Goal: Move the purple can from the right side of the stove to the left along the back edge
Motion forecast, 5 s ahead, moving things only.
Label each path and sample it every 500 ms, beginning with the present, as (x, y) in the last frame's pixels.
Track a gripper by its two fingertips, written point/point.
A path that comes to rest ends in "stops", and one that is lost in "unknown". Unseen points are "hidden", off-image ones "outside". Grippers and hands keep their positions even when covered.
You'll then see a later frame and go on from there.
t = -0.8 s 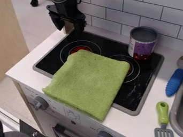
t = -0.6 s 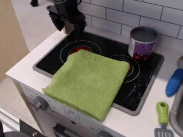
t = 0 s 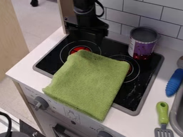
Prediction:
purple can: (143, 43) (143, 43) (143, 43) (143, 43) (142, 43) (135, 39) (129, 37) (113, 31) (106, 28) (101, 26) (98, 25)
black robot gripper: (73, 40)/(98, 45) (83, 40)/(111, 43) (103, 44)/(130, 46) (123, 49)/(150, 49) (132, 54)/(158, 51) (133, 54)/(153, 46) (131, 53)/(146, 45) (109, 52)/(126, 39) (100, 52)/(116, 36) (90, 47)/(111, 34) (82, 43)/(109, 34)

